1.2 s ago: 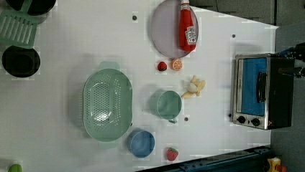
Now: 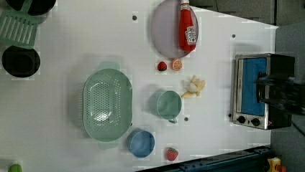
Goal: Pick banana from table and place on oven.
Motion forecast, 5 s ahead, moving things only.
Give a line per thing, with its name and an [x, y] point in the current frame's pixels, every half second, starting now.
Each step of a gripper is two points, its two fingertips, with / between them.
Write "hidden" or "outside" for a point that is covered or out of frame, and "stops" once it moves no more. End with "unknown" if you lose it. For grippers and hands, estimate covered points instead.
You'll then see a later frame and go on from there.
peeled toy banana: [194, 87] [194, 87] [194, 87] [196, 87] [198, 86] [208, 84] [252, 81] [297, 84] [296, 90] [295, 96] [291, 100]
robot gripper: [255, 82]/[260, 100] [230, 83]/[237, 99] [204, 84]/[213, 99] [190, 85]/[199, 97] [192, 86]/[198, 94] [201, 86]/[204, 91] [247, 83]/[250, 88] [297, 84]/[301, 91] [297, 88]/[301, 96] [296, 93]/[300, 101] [296, 91]/[302, 104]

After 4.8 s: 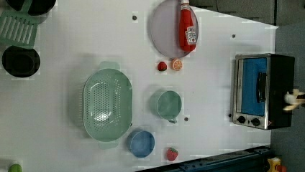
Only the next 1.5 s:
peeled toy banana: [294, 99] [288, 101] stops
robot gripper: [295, 95]/[300, 104] [297, 84]/[304, 103] outside outside

